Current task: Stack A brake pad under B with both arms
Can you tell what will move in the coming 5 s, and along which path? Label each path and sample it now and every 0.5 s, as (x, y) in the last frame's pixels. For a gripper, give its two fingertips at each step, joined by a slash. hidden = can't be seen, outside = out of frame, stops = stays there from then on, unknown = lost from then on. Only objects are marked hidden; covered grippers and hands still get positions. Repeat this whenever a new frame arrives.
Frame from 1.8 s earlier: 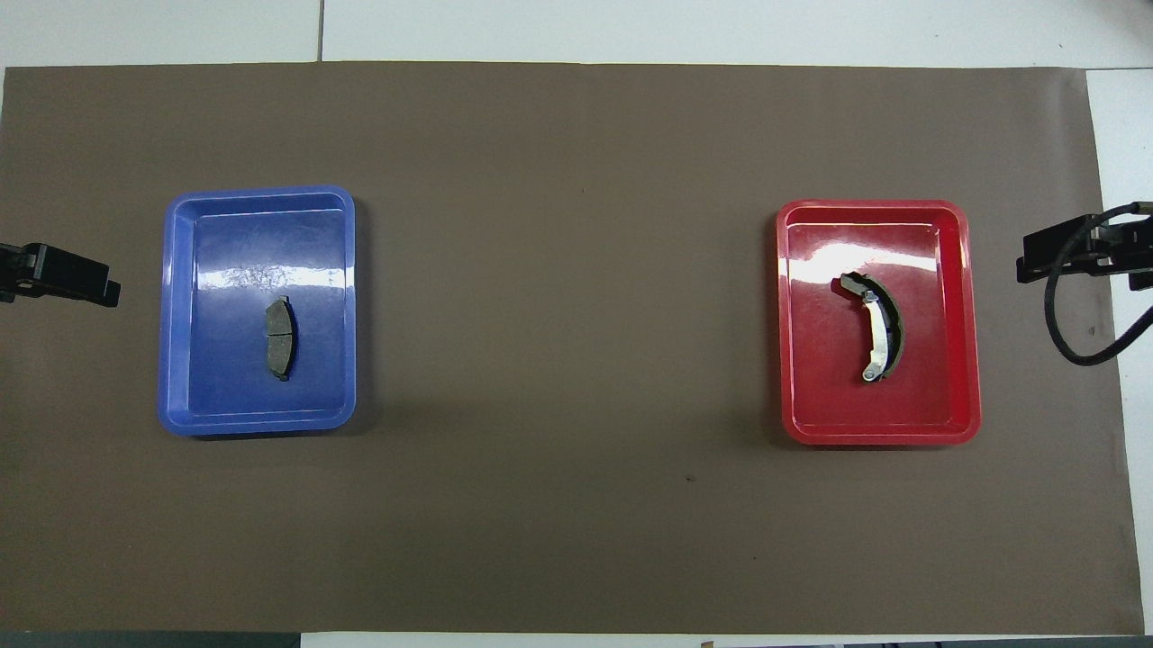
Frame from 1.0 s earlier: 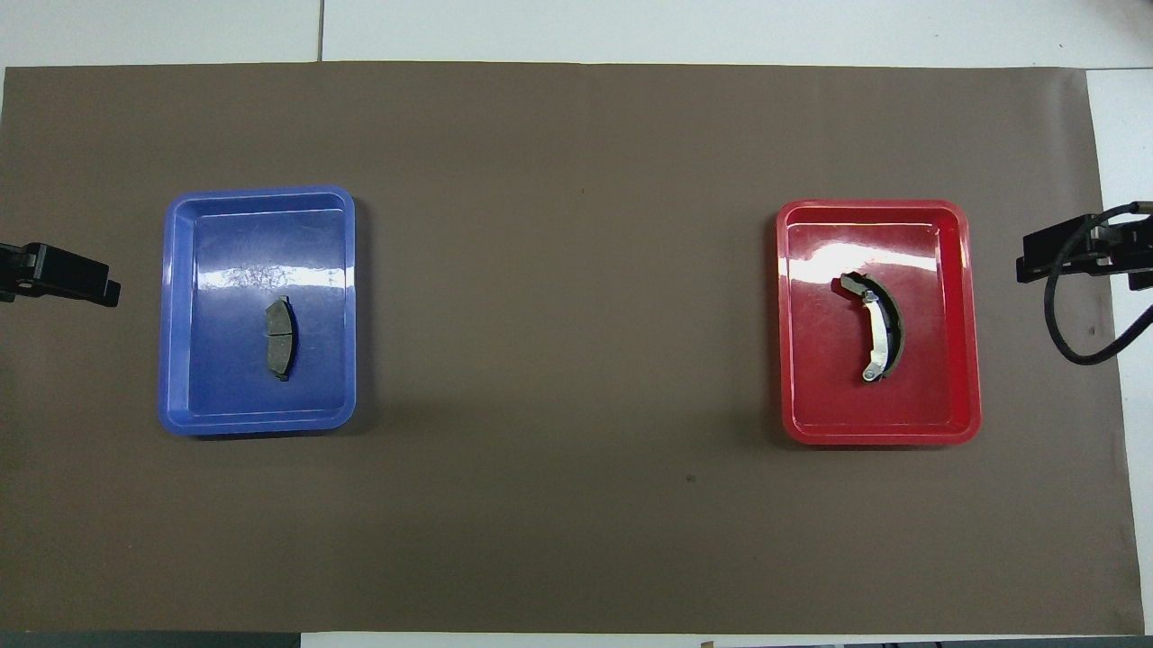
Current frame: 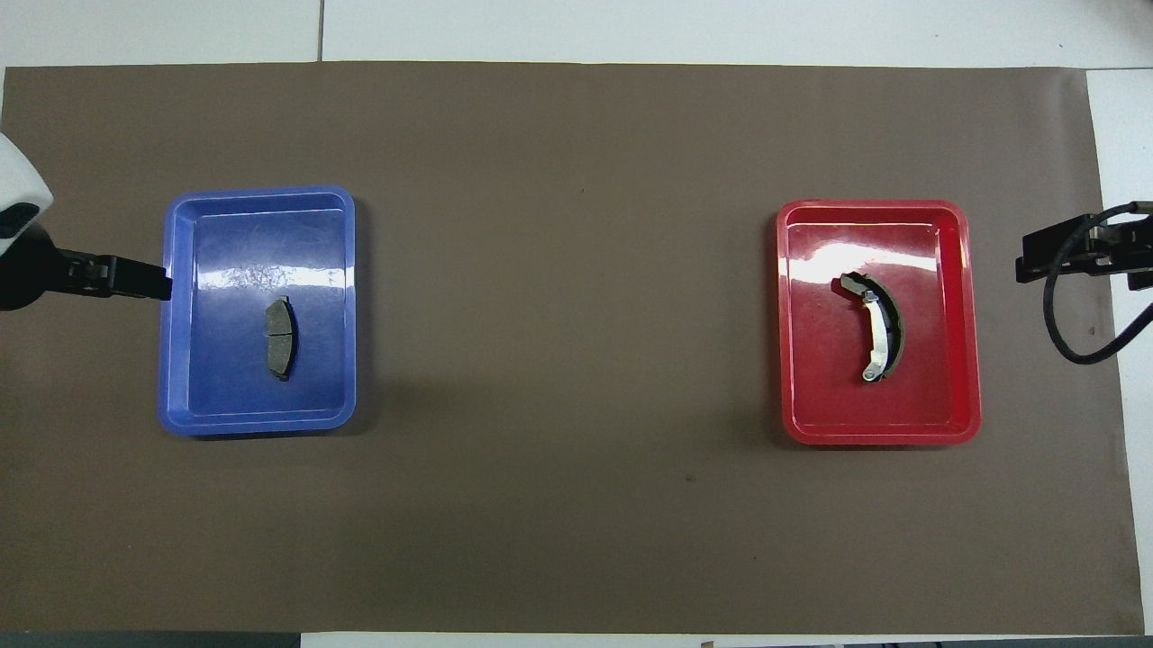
small grey brake pad: (279, 338) (279, 338) (279, 338) (290, 325) (412, 321) (528, 324) hidden (542, 317) stops
curved black and silver brake shoe: (876, 326) (876, 326) (876, 326) (876, 326) (876, 326) (876, 326) (876, 326) (876, 326) (878, 320) (830, 304) (692, 301)
robot's left gripper: (153, 284)/(62, 279) (277, 331)/(208, 324) (308, 340)/(251, 333) (291, 337)/(264, 334) (438, 324)/(411, 323) (546, 311)/(520, 311) (554, 303)/(491, 304) (311, 279)/(234, 284) (108, 283)/(14, 287) (77, 294)/outside (80, 297)/outside
robot's right gripper: (1132, 276)/(1026, 270) (1132, 276)/(1026, 270) (1132, 276)/(1026, 270) (1132, 276)/(1026, 270) (1060, 284)/(969, 279) (945, 309)/(876, 309) (932, 316)/(869, 321) (918, 326)/(859, 331) (900, 319)/(872, 322) (849, 303)/(820, 302) (703, 313)/(673, 308)

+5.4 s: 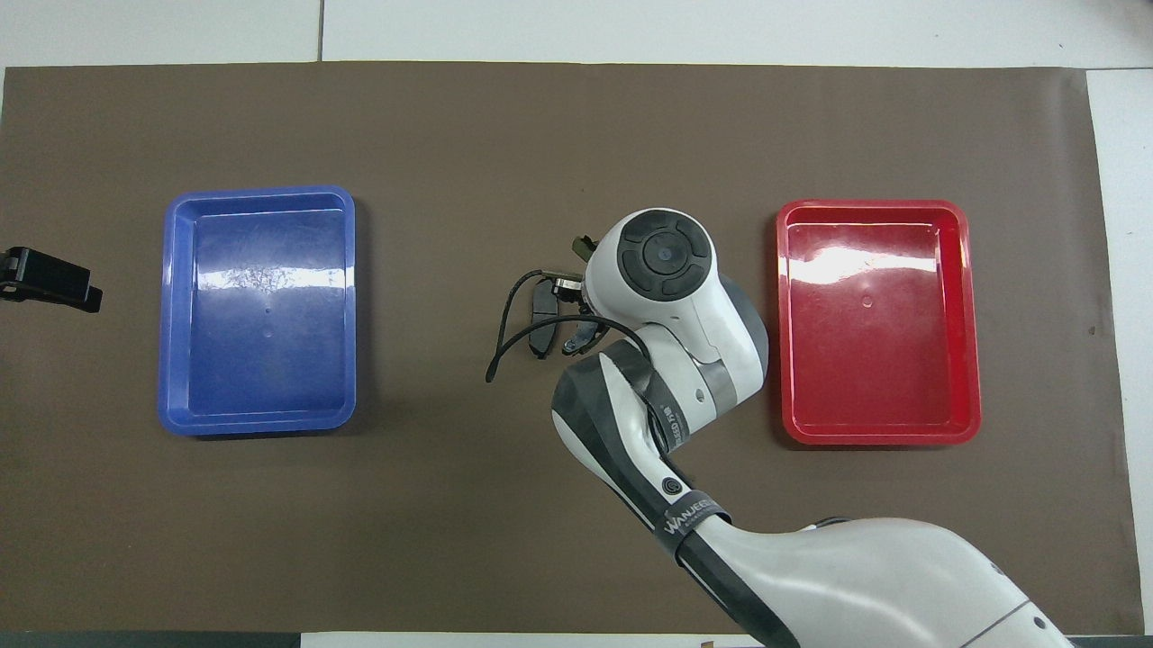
curved black and silver brake shoe: (594, 295) (563, 301) (551, 308) stops
robot's right gripper: (612, 307)/(583, 300) (588, 310)/(559, 305) (576, 317)/(548, 312) (575, 318)/(547, 313) (574, 316)/(547, 312) (592, 313)/(531, 303) (749, 249)/(676, 234) (974, 255)/(887, 242) (1109, 283)/(1013, 271) (1147, 296)/(1039, 284) (1141, 287)/(1033, 281)

